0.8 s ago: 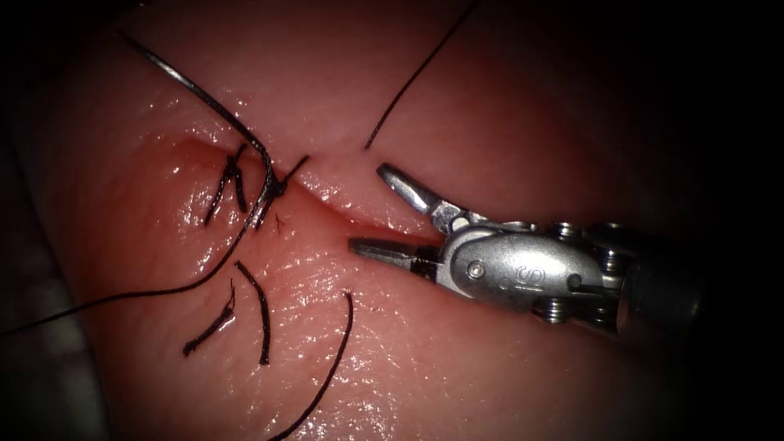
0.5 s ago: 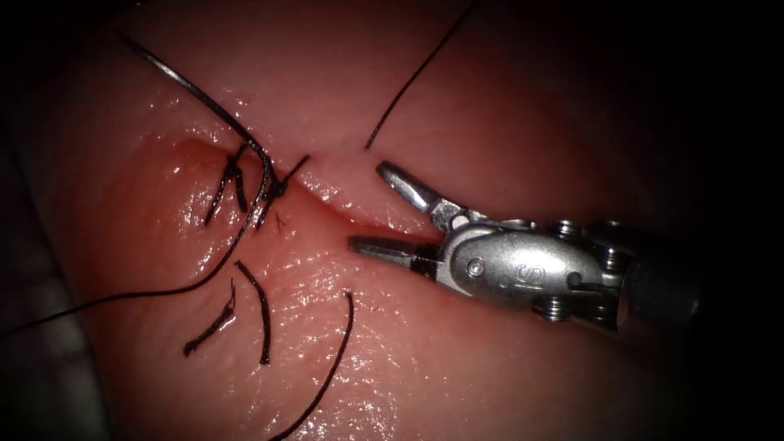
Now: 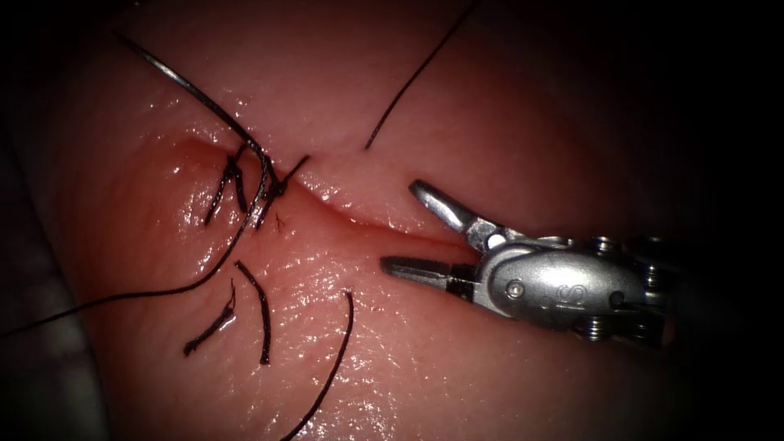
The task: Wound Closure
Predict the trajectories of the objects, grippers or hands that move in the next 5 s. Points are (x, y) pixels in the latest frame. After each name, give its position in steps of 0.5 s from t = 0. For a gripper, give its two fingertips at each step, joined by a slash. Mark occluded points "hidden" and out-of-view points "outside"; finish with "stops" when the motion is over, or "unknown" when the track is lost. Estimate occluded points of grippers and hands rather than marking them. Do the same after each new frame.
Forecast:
black suture thread: (348, 333) (350, 337) (347, 339) (344, 342) (323, 363) (305, 360) (307, 363) (315, 358) (321, 354) (321, 354) (328, 355)
robotic needle driver: (413, 185)/(381, 263) (387, 232)/(364, 311) (363, 251)/(343, 331) (342, 288)/(332, 329) (312, 366)/(310, 381) outside outside outside outside (421, 338)/(415, 394) (390, 262)/(383, 340)

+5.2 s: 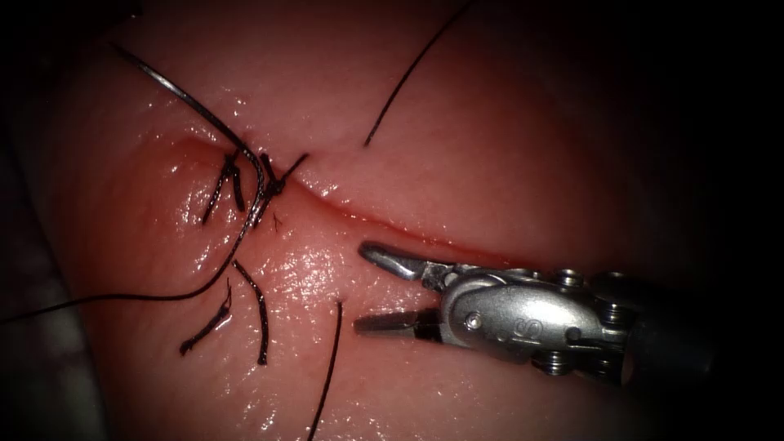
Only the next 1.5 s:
robotic needle driver: (361, 249)/(355, 325) (336, 295)/(332, 352) (312, 342)/(309, 379) (287, 388)/(285, 405)

